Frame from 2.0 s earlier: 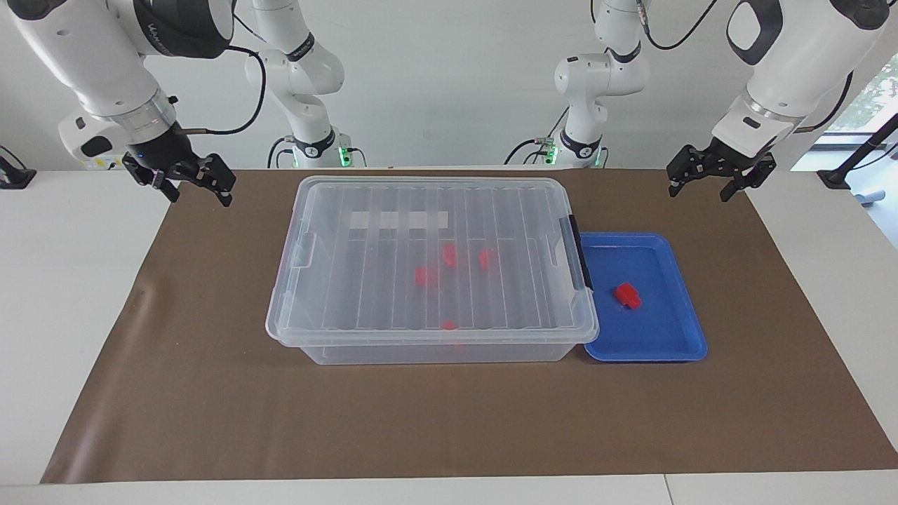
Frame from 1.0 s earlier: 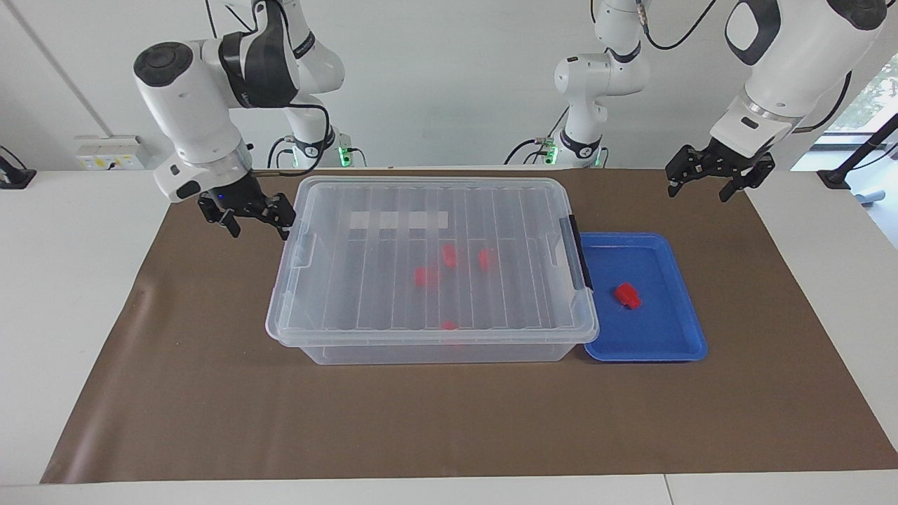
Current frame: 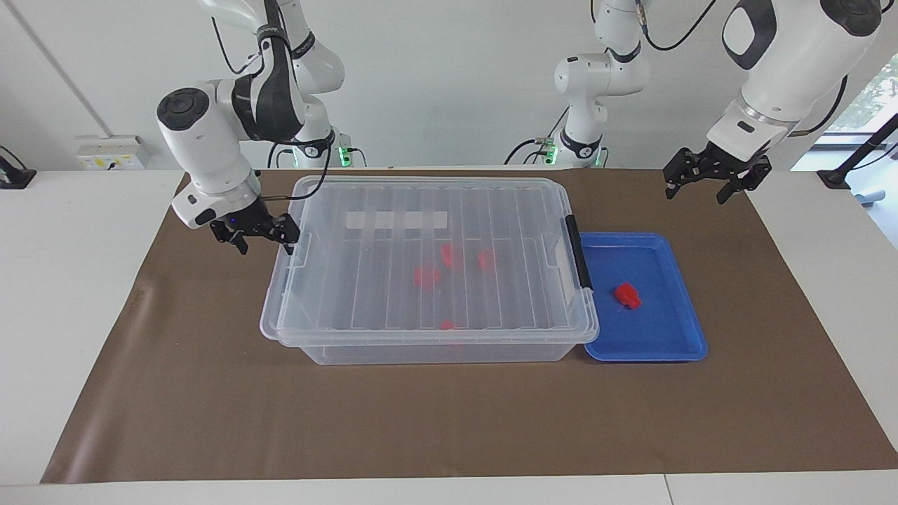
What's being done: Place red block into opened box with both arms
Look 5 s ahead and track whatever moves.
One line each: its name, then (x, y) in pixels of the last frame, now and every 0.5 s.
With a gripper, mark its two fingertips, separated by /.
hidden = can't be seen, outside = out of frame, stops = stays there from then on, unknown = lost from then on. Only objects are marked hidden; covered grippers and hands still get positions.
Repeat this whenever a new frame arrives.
clear plastic lid: (427, 260) (393, 260) (344, 259) (321, 258) (304, 258) (293, 258) stops
red block: (627, 296) (627, 296) (627, 296) (627, 296) (627, 296) (629, 296) (628, 286) (610, 255) (531, 260) (505, 295) (501, 306)
robot's left gripper: (674, 194)/(722, 198) (660, 220)/(706, 221) (618, 260)/(655, 253) (608, 284)/(641, 275) (605, 294)/(637, 284) (611, 300)/(629, 293) (628, 285)/(640, 280) (600, 253)/(615, 251) (520, 259)/(536, 259) (495, 294)/(510, 294) (491, 308)/(507, 307)
robot's right gripper: (247, 251)/(289, 252) (214, 254)/(258, 252) (169, 253)/(214, 249) (146, 249)/(192, 245) (127, 248)/(175, 244) (116, 247)/(164, 243) (116, 245)/(165, 239) (156, 227)/(205, 223) (206, 204)/(255, 203) stops

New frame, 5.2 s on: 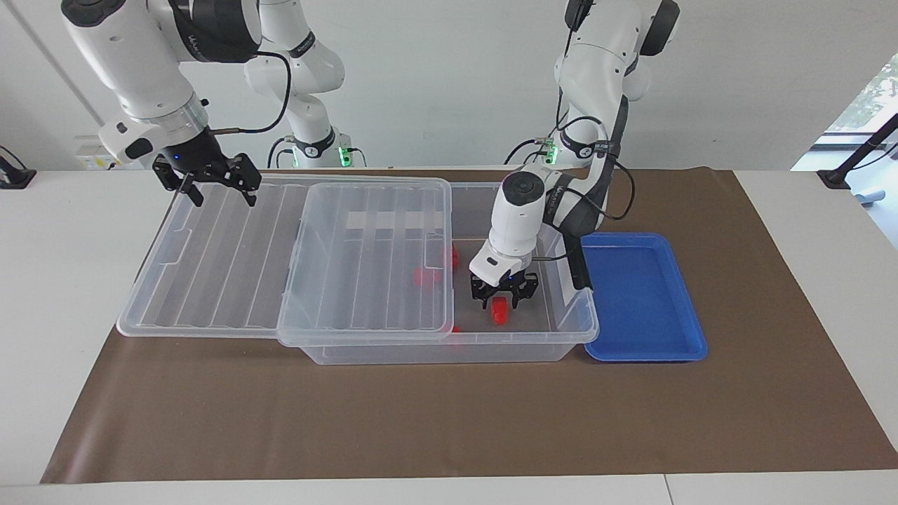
clear plastic lid: (290, 258) (290, 258) (290, 258) (290, 258) (290, 258) (306, 259) (353, 260) (392, 260) (422, 258) (431, 258) (432, 258)
robot's left gripper: (486, 307)/(513, 306) (500, 273)/(542, 271) (549, 258)/(592, 256) (604, 245)/(649, 247) (637, 224)/(684, 226) (658, 205)/(707, 209) (654, 198)/(703, 201) (654, 197)/(702, 200) (660, 195)/(708, 198) (675, 195)/(723, 196) (678, 195)/(725, 197)
robot's right gripper: (201, 202)/(251, 203) (193, 207)/(236, 206) (151, 224)/(153, 224) (140, 242)/(140, 242) (148, 245)/(148, 245) (158, 248)/(158, 248) (218, 258)/(218, 258) (250, 257)/(250, 257) (273, 256)/(274, 256) (281, 255)/(281, 255) (275, 250)/(275, 250)

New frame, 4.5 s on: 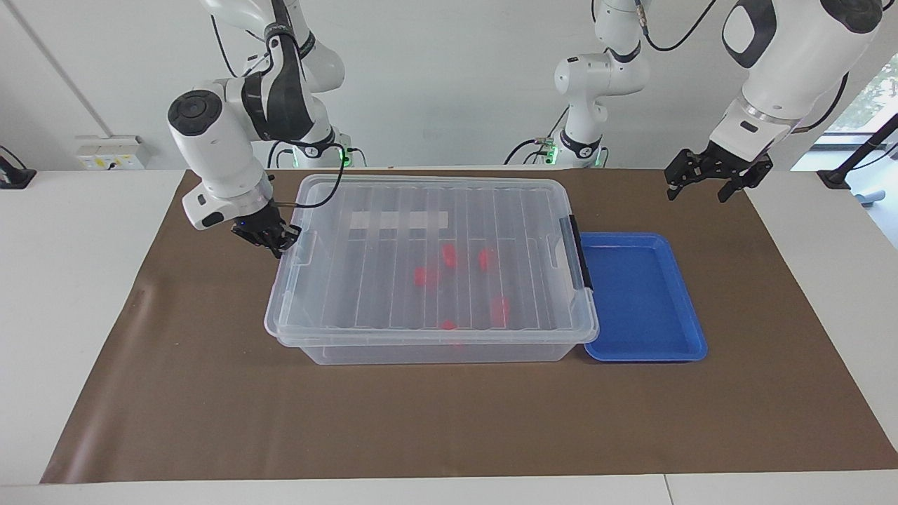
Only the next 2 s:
robot's right gripper: (281, 255)/(281, 255) (273, 249)/(273, 249) (229, 215)/(249, 218) (185, 195)/(232, 203) (179, 199)/(227, 204)

